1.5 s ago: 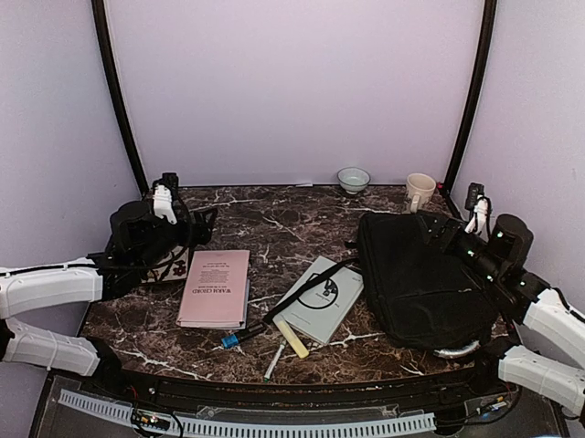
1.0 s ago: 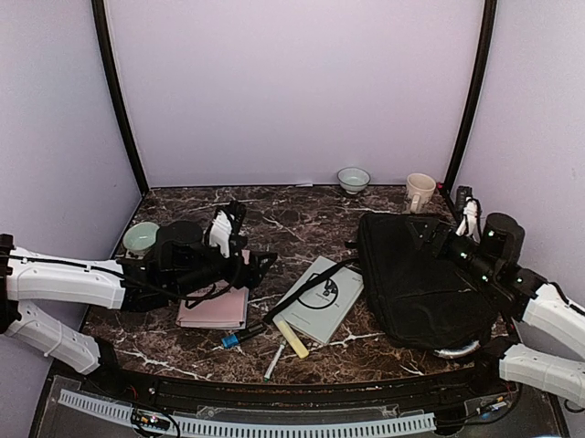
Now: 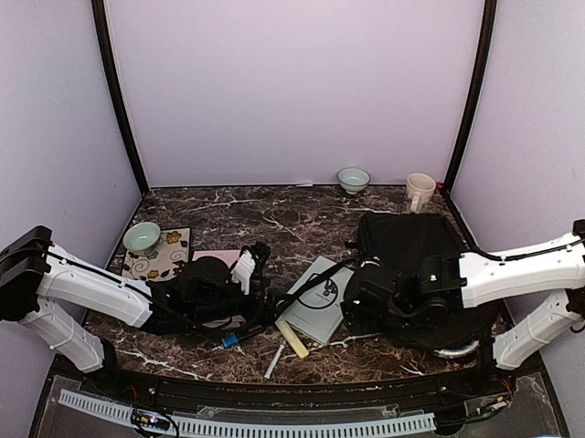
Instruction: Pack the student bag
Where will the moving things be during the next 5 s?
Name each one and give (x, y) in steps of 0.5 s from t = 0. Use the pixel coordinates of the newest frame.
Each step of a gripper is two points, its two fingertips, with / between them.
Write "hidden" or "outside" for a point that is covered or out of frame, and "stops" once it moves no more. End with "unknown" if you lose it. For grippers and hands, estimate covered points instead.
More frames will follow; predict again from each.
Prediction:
black backpack: (425, 279) (426, 279) (427, 278) (408, 262) (395, 269) stops
left gripper: (290, 303)/(292, 296) (292, 302)/(292, 297) (293, 301)/(293, 297) (293, 301)/(293, 297) (293, 304)/(293, 300) (293, 305)/(293, 300) (298, 308)/(299, 304) (305, 313)/(305, 309) (315, 312)/(317, 304) (326, 303)/(330, 291) (319, 307)/(323, 298)
right gripper: (346, 326)/(344, 304) (350, 324)/(350, 306) (355, 321)/(356, 308) (364, 285)/(362, 274) (340, 272)/(340, 260) (390, 277)/(392, 253) (413, 278)/(418, 254) (419, 283)/(427, 263) (424, 290)/(432, 272) (434, 292)/(439, 278) (426, 301)/(432, 286)

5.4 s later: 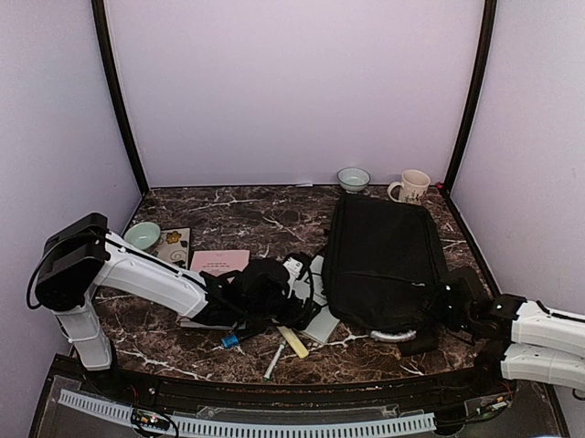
black backpack: (385, 266) (375, 266) (357, 271) (356, 271) (356, 271) (356, 271) (355, 271) (355, 271) (350, 272) (342, 273) (339, 275)
grey book: (319, 298) (310, 296) (305, 296) (305, 296) (305, 296) (305, 296) (305, 296) (305, 296) (304, 296) (303, 295) hidden
left gripper: (319, 313)/(322, 304) (325, 305)/(327, 298) (333, 295)/(334, 288) (348, 280)/(350, 273) (375, 300)/(378, 292) (396, 309)/(399, 301) (403, 302)/(404, 295) (402, 302)/(403, 295) (396, 299)/(397, 292) (384, 292)/(385, 286) (376, 294)/(377, 289)
right gripper: (425, 308)/(431, 295) (427, 308)/(432, 293) (407, 302)/(413, 290) (410, 287)/(416, 271) (414, 288)/(419, 273) (418, 289)/(423, 275) (420, 290)/(424, 276) (420, 290)/(424, 276) (416, 289)/(420, 276) (402, 288)/(405, 277) (396, 288)/(398, 282)

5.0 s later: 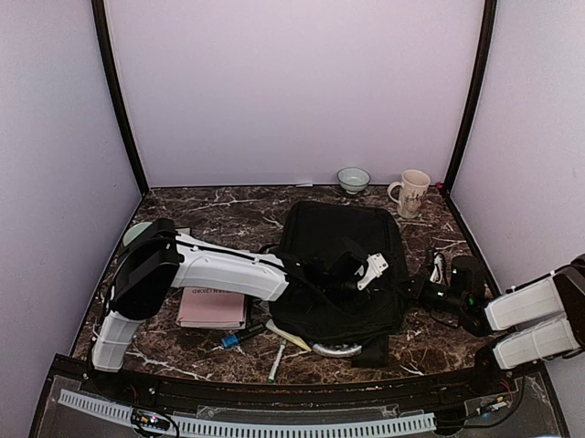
black backpack: (339, 276) (343, 275) (338, 279) (344, 279) (352, 273) (358, 268) stops
left gripper: (376, 295)/(377, 289) (366, 293)/(367, 288) (380, 296)/(381, 290) (396, 297)/(397, 291) (405, 293)/(407, 287) (383, 274)/(384, 268) (327, 261)/(329, 253) (351, 271)/(351, 264) (361, 280)/(359, 272) (364, 281)/(362, 273) (367, 279)/(365, 273)
right gripper: (396, 288)/(398, 282) (399, 288)/(400, 283) (398, 291)/(400, 285) (406, 288)/(407, 283) (413, 279)/(414, 273) (409, 269)/(410, 265) stops

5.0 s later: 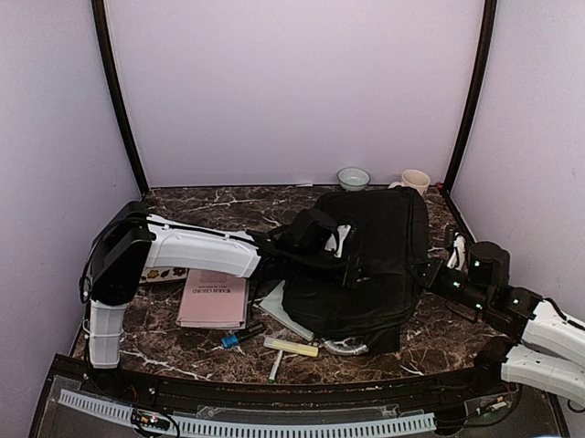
black backpack: (361, 266) (360, 266) (360, 267) (360, 268) (360, 268) (360, 268) (362, 267) (365, 267) (367, 267) (390, 259) (399, 275)
left gripper: (367, 279)/(366, 273) (368, 279)/(367, 274) (367, 279)/(366, 276) (369, 281)/(368, 278) (371, 284)/(370, 280) (369, 283)/(368, 279) (364, 279)/(364, 277) (330, 270)/(330, 267) (304, 265)/(305, 263) (328, 264)/(329, 261) (329, 277)/(330, 271)
right gripper: (408, 268)/(409, 264) (408, 268)/(409, 264) (408, 269)/(409, 265) (408, 270)/(409, 266) (408, 272)/(409, 267) (408, 273)/(409, 268) (410, 273)/(411, 268) (411, 272)/(412, 267) (415, 273)/(416, 268) (442, 270)/(443, 265) (446, 269)/(446, 259)

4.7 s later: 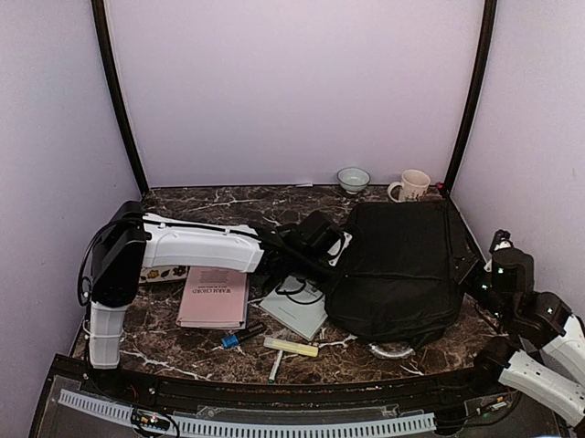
yellow highlighter: (291, 347) (291, 347) (291, 347) (291, 347) (291, 347) (291, 347) (291, 347) (290, 344) (288, 338) (286, 321) (290, 306)
left gripper: (344, 277)/(345, 275) (315, 277)/(318, 267) (277, 278)/(280, 260) (200, 292)/(201, 269) (204, 302)/(212, 281) (214, 307)/(224, 290) (222, 308)/(231, 294) (227, 311)/(238, 298) (238, 318)/(252, 305) (249, 309)/(257, 300) (255, 296)/(252, 285)
right gripper: (454, 268)/(456, 263) (438, 269)/(437, 256) (419, 270)/(415, 251) (378, 281)/(373, 261) (328, 294)/(323, 276) (296, 338)/(297, 319) (295, 364)/(300, 346) (303, 359)/(308, 346) (305, 354)/(309, 345) (302, 339)/(308, 330) (305, 325)/(312, 317)

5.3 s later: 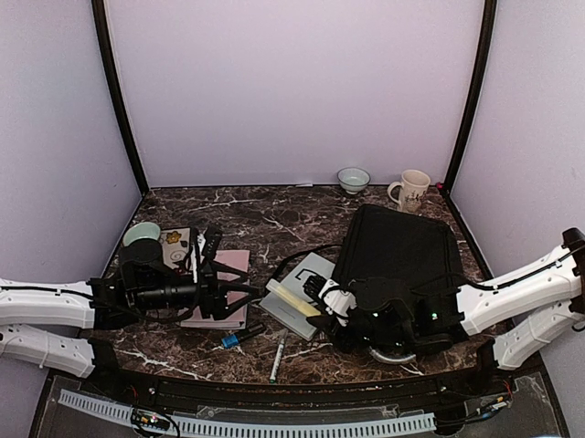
black backpack: (398, 279) (398, 279) (398, 279) (398, 279) (398, 279) (397, 279) (394, 278) (382, 274) (370, 269) stops
yellow highlighter: (294, 300) (297, 303) (297, 301) (296, 299) (290, 294) (291, 293) (303, 296) (308, 293) (311, 290) stops
grey book: (303, 295) (303, 295) (303, 295) (303, 295) (303, 295) (303, 295) (303, 295) (297, 290) (290, 285) stops
left gripper: (260, 292)/(248, 276) (279, 297)/(278, 292) (283, 293)/(282, 287) (287, 288)/(286, 282) (284, 285)/(284, 279) (286, 284)/(285, 278) (299, 285)/(298, 280) (307, 286)/(306, 280) (313, 287)/(312, 280) stops
right gripper: (308, 319)/(316, 312) (311, 323)/(319, 316) (312, 323)/(321, 313) (313, 323)/(323, 309) (356, 306)/(363, 292) (401, 297)/(405, 285) (408, 311)/(411, 301) (384, 303)/(387, 293) (355, 288)/(356, 278) (349, 274)/(350, 266) (353, 265)/(354, 258)

